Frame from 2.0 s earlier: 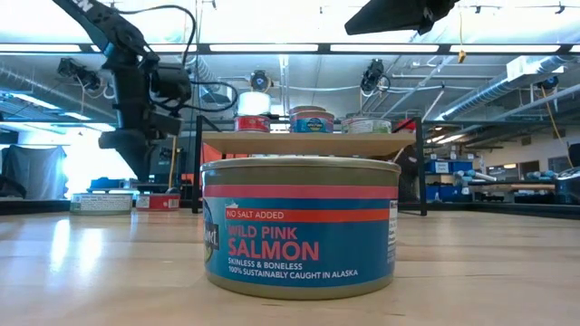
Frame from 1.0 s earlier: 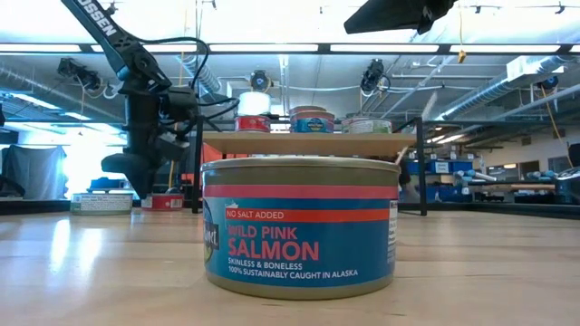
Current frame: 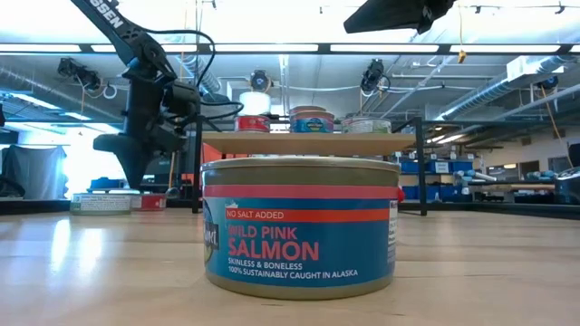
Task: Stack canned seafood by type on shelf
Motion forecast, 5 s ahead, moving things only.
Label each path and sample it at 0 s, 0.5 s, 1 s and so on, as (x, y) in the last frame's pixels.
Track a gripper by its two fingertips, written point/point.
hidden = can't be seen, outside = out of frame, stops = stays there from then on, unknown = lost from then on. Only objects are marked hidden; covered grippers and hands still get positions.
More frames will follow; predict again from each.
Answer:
red-labeled seafood can: (145, 202) (144, 202) (144, 201) (144, 201) (144, 202) (145, 202) (136, 200) (125, 196) (118, 190) (128, 172) (152, 139)
green-labeled seafood can: (101, 204) (101, 204) (101, 204) (101, 204) (101, 204) (101, 204) (101, 204) (100, 204) (90, 204) stops
robot's left gripper: (134, 188)/(134, 188) (139, 195)/(134, 197) (140, 197)/(140, 198) (131, 179)/(131, 179) (139, 188)/(136, 189) (133, 196)/(128, 200) (121, 195)/(121, 195) (116, 186)/(116, 186) (107, 178)/(107, 178) (104, 160)/(104, 160) (119, 143)/(119, 143)
robot's right gripper: (345, 29)/(345, 30) (345, 29)/(345, 29) (344, 28)/(345, 28) (344, 26)/(344, 27) (344, 26)/(344, 27) (344, 26)/(344, 26) (344, 26)/(344, 26) (343, 25)/(344, 26) (343, 25)/(344, 25) (341, 20)/(342, 21) (336, 2)/(336, 3)

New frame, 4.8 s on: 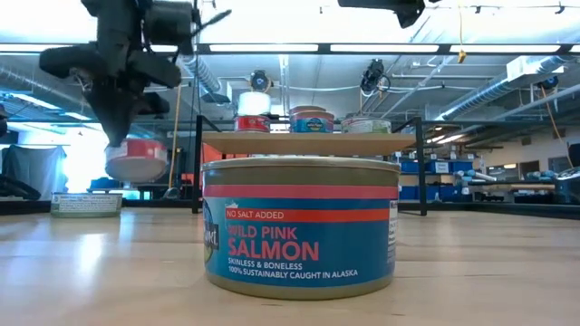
red-labeled seafood can: (136, 160) (175, 106) (216, 77) (242, 99) (243, 122) (247, 125) stops
robot's left gripper: (117, 146)/(117, 146) (145, 106)/(145, 106) (206, 54)/(206, 54) (225, 95)/(225, 95) (231, 116)/(231, 116) (233, 117)/(232, 117) (244, 96)/(242, 96) (271, 29)/(271, 29) (254, 28)/(253, 28) (218, 10)/(217, 9) (172, 17)/(171, 16)
robot's right gripper: (337, 1)/(337, 3) (335, 1)/(335, 3) (335, 1)/(335, 3) (336, 1)/(336, 2) (336, 1)/(336, 2) (336, 1)/(336, 2) (337, 9)/(337, 10) (334, 22)/(334, 24) (329, 35)/(330, 37) (300, 113)/(300, 114) (302, 83)/(302, 83)

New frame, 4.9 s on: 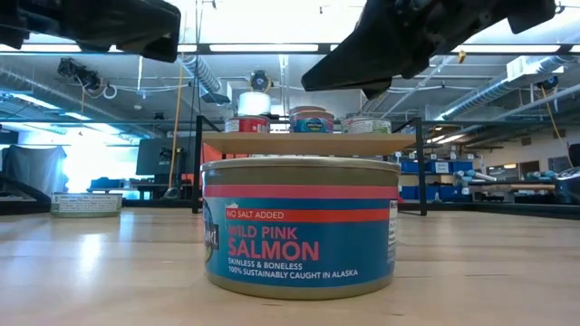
blue salmon can: (301, 226) (301, 226) (301, 226) (301, 226) (301, 226) (301, 226) (301, 226) (301, 226) (301, 226) (303, 225) (314, 218)
robot's left gripper: (177, 22)/(175, 21) (159, 41)/(158, 40) (154, 53)/(152, 52) (105, 81)/(103, 81) (40, 125)/(37, 125) (7, 127)/(3, 126) (28, 126)/(25, 125) (24, 126)/(21, 126) (24, 126)/(21, 126) (29, 126)/(26, 125) (29, 124)/(26, 124)
robot's right gripper: (303, 86)/(303, 86) (301, 86)/(301, 87) (298, 79)/(298, 80) (297, 79)/(297, 80) (282, 140)/(282, 141) (256, 91)/(256, 92) (251, 52)/(251, 54) (370, 12)/(362, 49) outside (312, 133)/(301, 153) (312, 154)/(312, 163)

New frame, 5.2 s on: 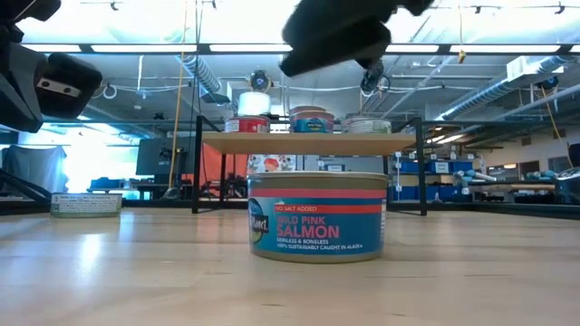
blue salmon can: (317, 216) (317, 216) (315, 214) (251, 172) (207, 154) (225, 174) (239, 210) (241, 218) stops
robot's left gripper: (29, 124)/(26, 124) (29, 127)/(26, 127) (34, 81)/(31, 80) (45, 95)/(42, 94) (67, 94)/(64, 94) (69, 77)/(66, 76) (60, 82)/(57, 81) (160, 149)/(159, 149) (204, 151)/(204, 151) (219, 170)/(219, 170) (235, 186)/(235, 186)
robot's right gripper: (286, 43)/(287, 73) (337, 186)/(328, 180) (330, 185)/(330, 185) (252, 83)/(252, 84) (183, 28)/(184, 29) (209, 90)/(209, 91) (201, 64)/(204, 72) (322, 143)/(321, 143) (263, 102)/(262, 107) (250, 225)/(250, 224) (224, 187)/(224, 187)

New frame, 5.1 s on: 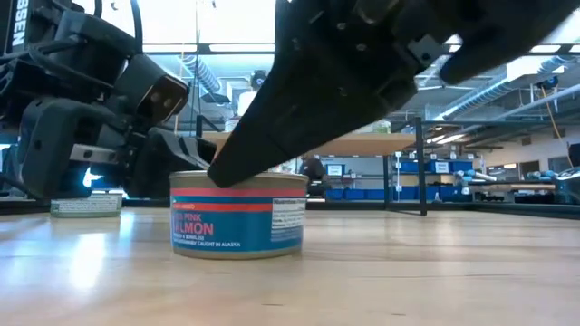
blue salmon can: (238, 215) (234, 190) (230, 176) (228, 179) (227, 182) (235, 183) (242, 184) (242, 184) (242, 184) (252, 184) (263, 185)
robot's left gripper: (235, 193)/(235, 193) (236, 218)/(236, 218) (229, 230)/(229, 230) (219, 238)/(219, 239) (209, 244)/(209, 245) (209, 244)/(209, 244) (209, 244)/(209, 244) (210, 243)/(210, 243) (211, 242)/(210, 242) (215, 237)/(215, 238) (206, 242)/(205, 242)
robot's right gripper: (220, 179)/(221, 179) (209, 133)/(210, 133) (211, 122)/(212, 122) (217, 119)/(219, 120) (237, 134)/(239, 135) (255, 125)/(263, 126) (242, 115)/(275, 121) (243, 127)/(274, 128) (244, 152)/(268, 152) (236, 146)/(264, 152) (254, 93)/(294, 112)

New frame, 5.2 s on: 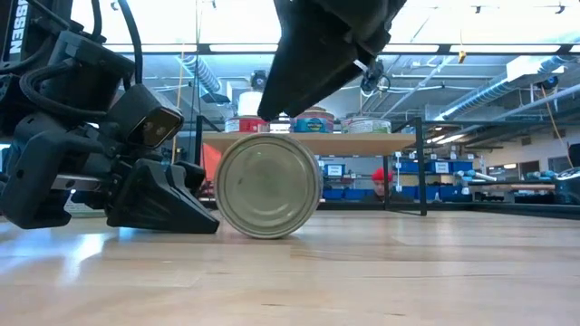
blue salmon can: (268, 186) (264, 185) (271, 146) (294, 51) (322, 79) (317, 98) (314, 102) (314, 102) (314, 102) (314, 102) hidden
robot's left gripper: (205, 242)/(205, 242) (205, 242)/(205, 243) (205, 242)/(205, 243) (205, 242)/(205, 243) (205, 242)/(205, 243) (205, 242)/(205, 243) (205, 242)/(205, 242) (205, 242)/(205, 243) (211, 235)/(210, 236) (211, 225)/(210, 225) (184, 204)/(184, 204)
robot's right gripper: (263, 113)/(291, 113) (268, 157)/(285, 150) (268, 155)/(276, 149) (297, 25)/(302, 3) (322, 79)/(321, 60) (320, 99)/(319, 81) (316, 116)/(316, 88) (300, 88)/(303, 61) (302, 42)/(308, 29) (268, 114)/(268, 114) (252, 154)/(252, 154)

